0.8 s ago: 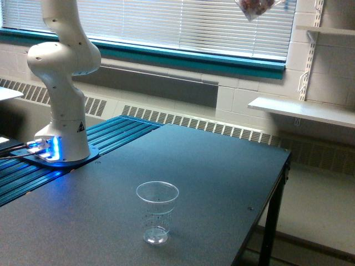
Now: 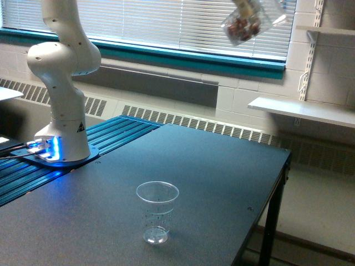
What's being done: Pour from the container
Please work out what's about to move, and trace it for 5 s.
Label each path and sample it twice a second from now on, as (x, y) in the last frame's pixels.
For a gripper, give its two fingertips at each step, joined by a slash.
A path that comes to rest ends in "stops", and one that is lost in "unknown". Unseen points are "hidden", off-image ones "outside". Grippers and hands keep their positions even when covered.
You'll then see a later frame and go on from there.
clear plastic cup: (255, 19) (209, 45) (164, 70) (151, 103) (146, 130) (145, 139) (147, 147) (151, 150) (153, 151) (155, 152) (157, 151)
red and white wrapped candies: (243, 29) (196, 53) (149, 77) (139, 106) (139, 132) (138, 140) (140, 146) (148, 155) (153, 192) (158, 228) (159, 231)
gripper: (253, 19)/(254, 20) (206, 41)/(208, 41) (158, 74)/(161, 75) (145, 103)/(148, 103) (140, 128)/(143, 128) (137, 137)/(140, 137) (139, 144)/(143, 144) (143, 145)/(146, 145) (147, 144)/(150, 144) (148, 146)/(151, 146) (151, 145)/(154, 144)

